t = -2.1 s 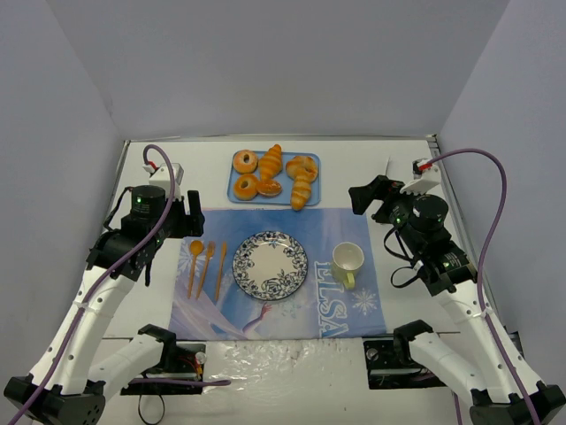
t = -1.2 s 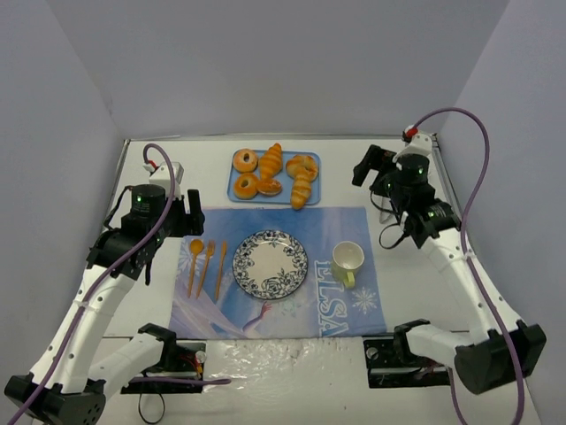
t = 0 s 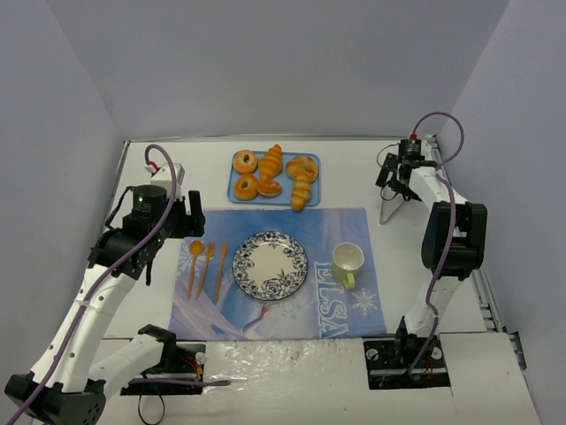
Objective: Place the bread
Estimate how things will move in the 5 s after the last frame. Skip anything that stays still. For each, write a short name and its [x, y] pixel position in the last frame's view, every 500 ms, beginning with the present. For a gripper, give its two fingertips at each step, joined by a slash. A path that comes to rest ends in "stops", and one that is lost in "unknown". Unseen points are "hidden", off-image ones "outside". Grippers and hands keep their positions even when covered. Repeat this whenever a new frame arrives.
metal tongs: [396, 191] [396, 191] [396, 191] [396, 191] [397, 194] [403, 170] [359, 174] [322, 189] [316, 197] [310, 205] [307, 207]
right gripper: [378, 185]/[409, 198] [374, 191]/[414, 205] [372, 194]/[413, 208] [376, 193]/[411, 207] [382, 199]/[404, 211] [381, 181]/[400, 189] [347, 183]/[367, 185] [316, 198]/[335, 196] [309, 207]/[328, 205] [301, 216]/[321, 213] [298, 218]/[318, 215]

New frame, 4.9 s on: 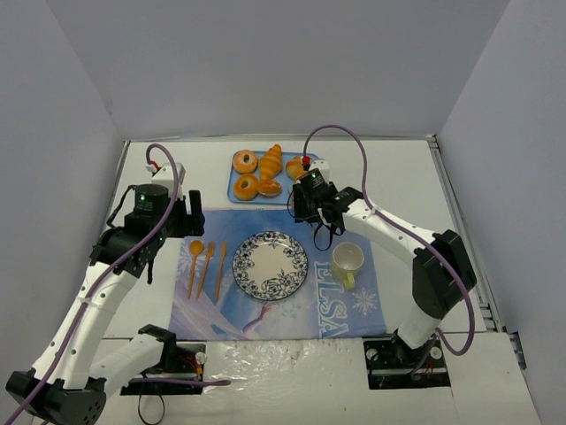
striped croissant bread: [301, 192] [301, 192] [298, 192] [273, 210] [269, 261] stops
metal tongs: [307, 207] [308, 207] [308, 208] [294, 230] [294, 277] [292, 277] [302, 260] [344, 201] [388, 176] [391, 190] [392, 191]
right gripper: [297, 218]/[318, 215] [300, 218]/[319, 215] [303, 219]/[319, 216] [294, 241]/[307, 232] [291, 285]/[302, 274] [287, 287]/[299, 273] [296, 268]/[308, 255] [337, 211]/[355, 207] [365, 187]/[387, 194] [373, 195]/[397, 207] [373, 191]/[407, 209]

